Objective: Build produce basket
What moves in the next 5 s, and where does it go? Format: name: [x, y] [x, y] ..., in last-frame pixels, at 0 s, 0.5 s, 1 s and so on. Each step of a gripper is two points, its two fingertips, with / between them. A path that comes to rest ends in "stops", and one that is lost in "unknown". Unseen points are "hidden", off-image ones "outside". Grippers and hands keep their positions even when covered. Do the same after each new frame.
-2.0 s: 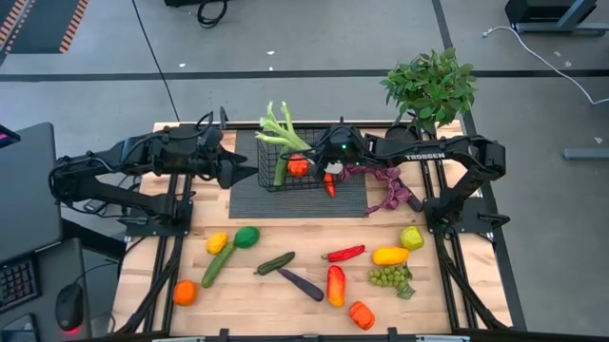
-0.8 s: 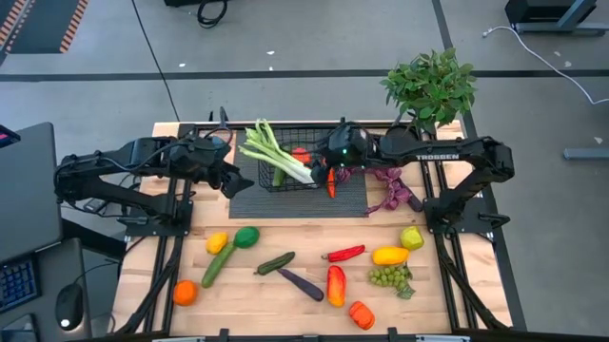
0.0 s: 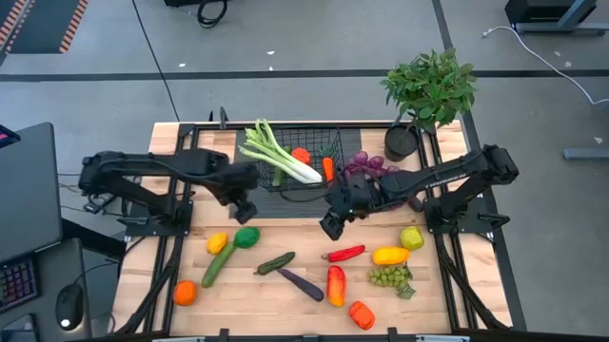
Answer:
green lime: [246, 237] [246, 237] [246, 237] [245, 237] [245, 237] [246, 237] [259, 234] [270, 231] stops
robot's left gripper: [237, 199]/[251, 217] [240, 213]/[250, 236] [236, 221]/[249, 243] [227, 209]/[246, 227] [232, 208]/[247, 229] [219, 223]/[230, 245] [251, 232]/[262, 253] [261, 213]/[271, 234] [270, 216]/[274, 239] [267, 216]/[269, 239] [267, 222]/[270, 244]
robot's right gripper: [321, 223]/[330, 211] [327, 229]/[335, 216] [328, 228]/[335, 214] [329, 231]/[336, 217] [328, 229]/[338, 217] [329, 229]/[340, 218] [334, 234]/[342, 222] [338, 236]/[345, 221] [338, 234]/[346, 220] [336, 230]/[346, 218] [336, 229]/[345, 216]

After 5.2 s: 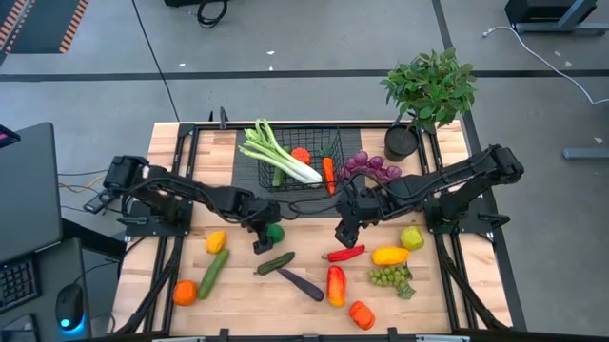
green lime: [272, 233] [276, 237] [287, 226] [297, 178] [300, 143] [320, 152] stops
robot's left gripper: [269, 224]/[273, 245] [271, 232]/[277, 250] [283, 225]/[287, 241] [293, 164]/[298, 181] [293, 133]/[302, 152] [286, 158]/[298, 177] [275, 206]/[291, 223] [257, 240]/[273, 258] [249, 247]/[264, 266] [252, 240]/[266, 261] [254, 235]/[269, 255]
robot's right gripper: [337, 230]/[345, 216] [339, 231]/[346, 217] [342, 231]/[349, 217] [351, 209]/[362, 199] [352, 211]/[363, 202] [353, 218]/[361, 205] [356, 247]/[356, 232] [351, 263]/[350, 247] [354, 266]/[353, 250] [353, 257]/[354, 246] [350, 254]/[350, 248]

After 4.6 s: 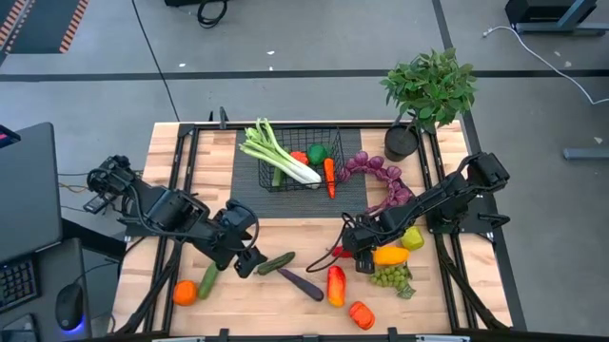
red chili pepper: [348, 252] [336, 247] [312, 190] [309, 165] [320, 168] [323, 169] stops
small dark green cucumber: [275, 263] [275, 263] [275, 263] [275, 263] [275, 263] [275, 262] [276, 260] [276, 259] [296, 230] [308, 180] [309, 166]
robot's left gripper: [252, 238]/[267, 259] [254, 232]/[270, 253] [254, 232]/[273, 247] [259, 219]/[278, 235] [253, 237]/[266, 259] [256, 246]/[266, 267] [262, 253]/[271, 275] [263, 257]/[270, 268] [290, 243]/[293, 250] [304, 174]/[308, 181] [284, 148]/[294, 164]
robot's right gripper: [354, 257]/[354, 246] [344, 250]/[344, 246] [315, 193]/[315, 193] [317, 146]/[318, 143] [327, 167]/[334, 152] [332, 185]/[340, 169] [336, 187]/[344, 171] [338, 187]/[345, 170] [351, 180]/[359, 164] [363, 168]/[373, 154] [363, 173]/[374, 159]

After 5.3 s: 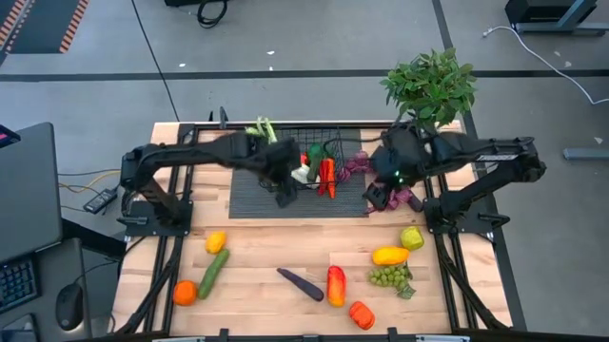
purple eggplant: [302, 285] [302, 285] [302, 285] [303, 285] [307, 279] [312, 252] [310, 212] [292, 180] [288, 156] [298, 158] [313, 158]
robot's left gripper: [286, 176]/[295, 194] [290, 231]/[291, 253] [299, 268]/[293, 290] [302, 274]/[296, 294] [311, 274]/[309, 285] [313, 254]/[314, 262] [310, 205]/[312, 211] [289, 178]/[291, 184] [284, 153]/[286, 160] [280, 147]/[286, 164] [287, 175]/[292, 193]
robot's right gripper: [363, 197]/[374, 184] [366, 236]/[379, 226] [376, 256]/[389, 246] [390, 273]/[403, 262] [398, 272]/[411, 260] [401, 280]/[413, 265] [389, 299]/[402, 286] [385, 316]/[399, 304] [393, 328]/[409, 317] [394, 330]/[411, 320] [399, 314]/[414, 302]

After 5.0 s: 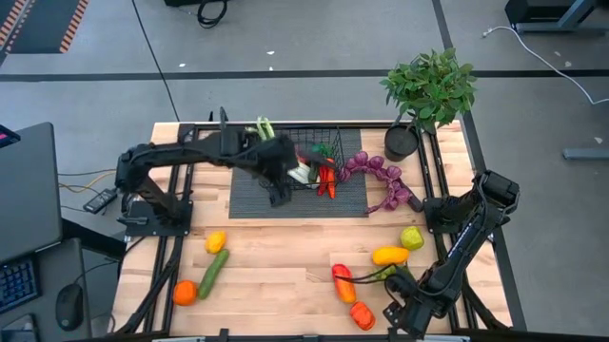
green grape bunch: [392, 279] [396, 276] [395, 272] [393, 271] [375, 274] [338, 225] [328, 176] [325, 154] [331, 172] stops
robot's left gripper: [287, 175]/[292, 193] [288, 220]/[294, 239] [284, 245]/[290, 264] [283, 246]/[290, 265] [282, 243]/[288, 262] [274, 217]/[280, 235] [270, 189]/[280, 206] [268, 164]/[282, 175] [266, 156]/[282, 166] stops
robot's right gripper: [399, 314]/[414, 302] [395, 291]/[407, 275] [393, 291]/[404, 276] [387, 286]/[397, 273] [375, 290]/[379, 284] [345, 241]/[348, 237] [324, 181]/[328, 178] [325, 155]/[334, 146] [319, 157]/[331, 144] [337, 153]/[349, 141] [337, 148]/[349, 139]

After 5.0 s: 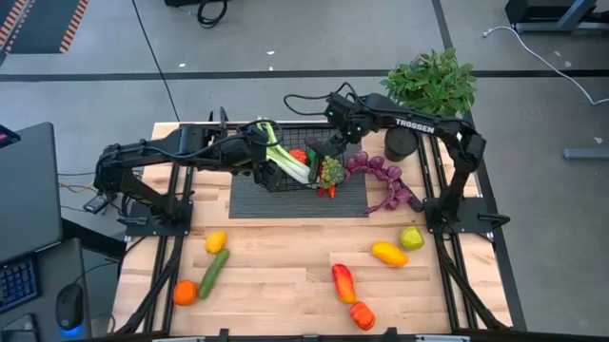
celery stalk: [281, 155] [281, 156] [282, 158] [280, 188] [277, 177] [277, 161] stops
green lime: [315, 155] [314, 156] [313, 157] [304, 175] [302, 169] [305, 162] stops
red chili pepper: [324, 177] [323, 178] [323, 179] [324, 189] [320, 185] stops
small dark green cucumber: [314, 167] [314, 169] [314, 171] [315, 185] [311, 179] [309, 175] stops
purple eggplant: [321, 152] [320, 153] [320, 154] [315, 169] [311, 164] [313, 158] stops
black wire basket: [301, 159] [300, 160] [300, 161] [299, 181] [296, 173] [297, 164] stops
red-orange tomato: [296, 159] [295, 160] [295, 161] [290, 184] [287, 176] [288, 165] stops
light green gourd: hidden hidden [277, 172] [278, 204] hidden [273, 168] stops
robot's left gripper: [264, 157]/[279, 168] [262, 158]/[277, 169] [262, 159]/[277, 170] [263, 164]/[278, 175] [264, 167]/[278, 179] [264, 167]/[277, 180] [262, 170]/[274, 185] stops
robot's right gripper: [337, 148]/[349, 139] [338, 161]/[348, 154] [339, 163]/[342, 161] [338, 169]/[339, 168] [336, 163]/[338, 163] [335, 169]/[336, 169] [342, 168]/[344, 168] [340, 164]/[341, 164] [339, 165]/[340, 165] [338, 166]/[340, 166] [340, 162]/[346, 161]

